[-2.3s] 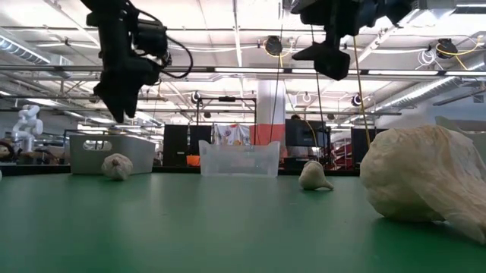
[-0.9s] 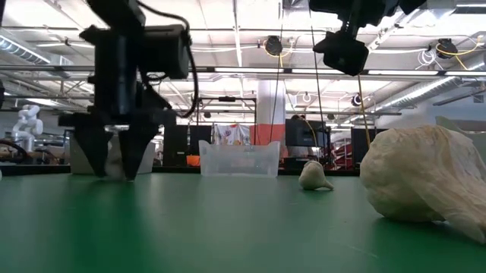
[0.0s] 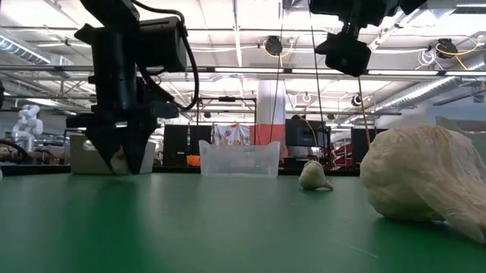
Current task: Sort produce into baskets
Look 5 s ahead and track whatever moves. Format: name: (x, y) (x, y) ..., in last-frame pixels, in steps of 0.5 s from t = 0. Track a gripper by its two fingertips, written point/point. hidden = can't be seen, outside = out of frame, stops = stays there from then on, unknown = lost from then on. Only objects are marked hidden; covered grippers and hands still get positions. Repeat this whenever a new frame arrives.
garlic bulb: (121, 162) (206, 98) (228, 106) (237, 120) (253, 145) (266, 163) stops
robot's left gripper: (118, 173)/(134, 173) (207, 112)/(220, 102) (228, 122)/(238, 117) (239, 126)/(248, 121) (243, 115)/(255, 108) (227, 102)/(235, 97) (168, 84)/(169, 67) (65, 24)/outside outside outside (6, 159)/outside
robot's right gripper: outside/(316, 51) outside/(317, 51) (316, 1)/(316, 52) outside/(327, 46) outside/(326, 45) outside/(326, 46) outside/(327, 41) outside/(338, 41) outside/(343, 38) outside/(345, 29) outside/(349, 27)

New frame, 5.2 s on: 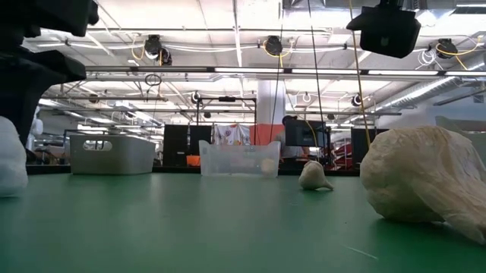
white garlic bulb: (3, 158) (97, 129) (191, 99) (245, 93) (237, 122) (233, 147) (234, 159) stops
robot's left gripper: (7, 159)/outside (121, 81)/(96, 65) (236, 66)/(243, 56) (235, 105)/(246, 101) (230, 134)/(241, 132) (229, 138)/(242, 136) (241, 115)/(255, 108) (292, 104)/(304, 91) (327, 151)/(341, 150) (315, 171)/(327, 174) (313, 175)/(325, 179)
robot's right gripper: outside/(349, 27) outside/(349, 25) outside/(345, 28) outside/(318, 43) (303, 20)/(306, 57) (291, 37)/(305, 69) (307, 29)/(313, 65) (360, 25)/(353, 58) (416, 12)/(396, 50) (419, 10)/(401, 48) (403, 14)/(392, 49)

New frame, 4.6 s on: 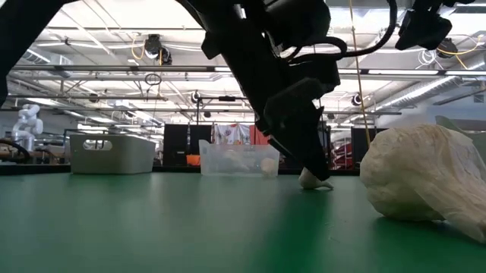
garlic bulb: (314, 176) (314, 176) (309, 160) (285, 124) (242, 109) (245, 138) (257, 166) stops
robot's left gripper: (313, 172)/(325, 176) (313, 178)/(324, 182) (312, 183)/(319, 185) (297, 110)/(301, 106) (240, 116)/(247, 113) (238, 122)/(247, 118) (255, 113)/(263, 102) (287, 84)/(288, 63) (333, 10)/outside outside (441, 53)/outside
robot's right gripper: (415, 12)/(398, 49) (401, 11)/(391, 47) (396, 9)/(387, 45) (390, 10)/(385, 46) (371, 14)/(373, 48) (358, 28)/(366, 60) (346, 38)/(355, 65) (356, 38)/(356, 65) (378, 26)/(364, 59) outside outside

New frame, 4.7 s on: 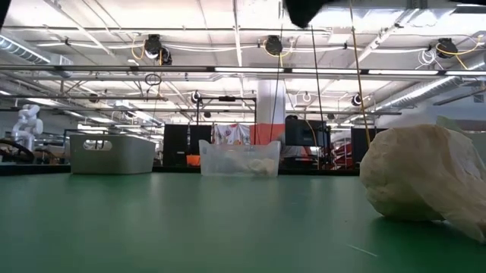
garlic bulb: (425, 177) (423, 178) (422, 178) (420, 179) (388, 152) (297, 96) (257, 113) (248, 130) (256, 162) (259, 163) (260, 163)
robot's left gripper: outside (436, 102)/outside (416, 168)/outside (419, 176)/(474, 182) (402, 142)/(431, 130) (292, 97)/(302, 93) (252, 119)/(263, 116) (243, 127)/(254, 124) (247, 127)/(260, 124) (276, 108)/(291, 101) (323, 126)/(342, 119)
robot's right gripper: outside outside outside outside outside outside/(431, 41) (394, 38)/(398, 58) (372, 57)/(387, 70) (367, 61)/(384, 73) (371, 64)/(387, 76) (370, 73)/(392, 84)

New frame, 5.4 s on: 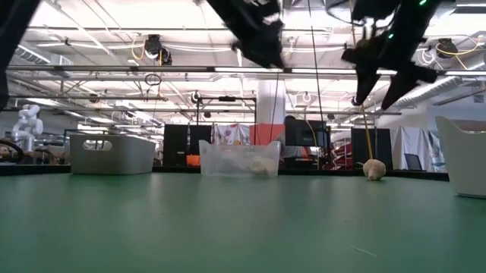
garlic bulb: (374, 169) (373, 169) (372, 170) (374, 169) (373, 169) (343, 138) (277, 99) (242, 125) (242, 161) (242, 168) (242, 168)
robot's left gripper: (274, 69)/(286, 68) (193, 63)/(203, 60) (172, 74)/(183, 67) (176, 69)/(188, 62) (178, 67)/(190, 60) (178, 67)/(190, 60) (178, 67)/(189, 60) (179, 67)/(190, 60) (179, 67)/(189, 60) (182, 65)/(192, 56) (200, 37)/(210, 19)
robot's right gripper: (360, 104)/(383, 108) (354, 139)/(379, 140) (354, 159)/(379, 160) (361, 179)/(387, 181) (360, 178)/(379, 181) (335, 144)/(345, 149) (266, 97)/(274, 106) (229, 121)/(238, 128) (227, 122)/(242, 132) (232, 92)/(246, 107) (260, 33)/(270, 51)

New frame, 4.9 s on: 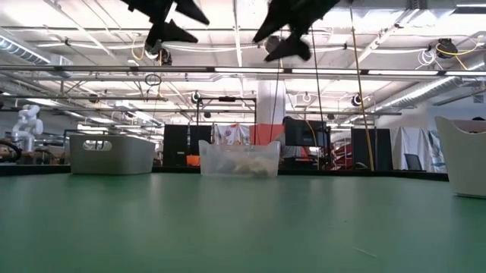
robot's left gripper: (198, 41)/(209, 25) (205, 29)/(215, 5) (209, 5)/outside (203, 25)/outside (166, 24)/outside (146, 43)/(145, 20) (140, 67)/(141, 45) (139, 84)/(140, 62) (139, 85)/(140, 64) (138, 87)/(136, 64) (138, 86)/(135, 63)
robot's right gripper: (251, 45)/(261, 63) outside/(301, 11) outside outside/(310, 20) (335, 24)/(335, 26) (366, 61)/(365, 61) (381, 81)/(381, 81) (396, 91)/(396, 91) (396, 94)/(396, 94) (390, 79)/(390, 79) (385, 76)/(385, 76)

